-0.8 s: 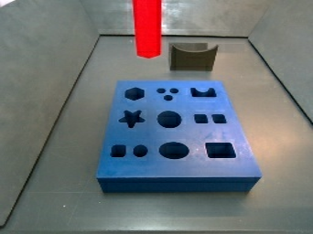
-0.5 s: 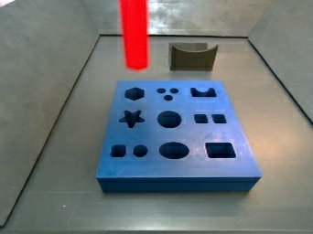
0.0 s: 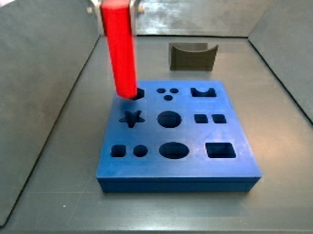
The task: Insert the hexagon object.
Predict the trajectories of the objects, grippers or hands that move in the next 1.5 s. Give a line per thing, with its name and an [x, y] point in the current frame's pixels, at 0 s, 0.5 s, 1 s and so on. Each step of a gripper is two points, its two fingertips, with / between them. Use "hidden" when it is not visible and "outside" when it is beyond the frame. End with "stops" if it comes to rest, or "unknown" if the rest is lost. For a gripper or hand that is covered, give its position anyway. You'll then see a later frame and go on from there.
red hexagonal peg: [121, 50] [127, 55] [131, 62] [131, 76]
robot gripper: [104, 36]/[134, 35] [112, 41]/[139, 41] [117, 50]/[143, 49] [117, 69]/[142, 69]

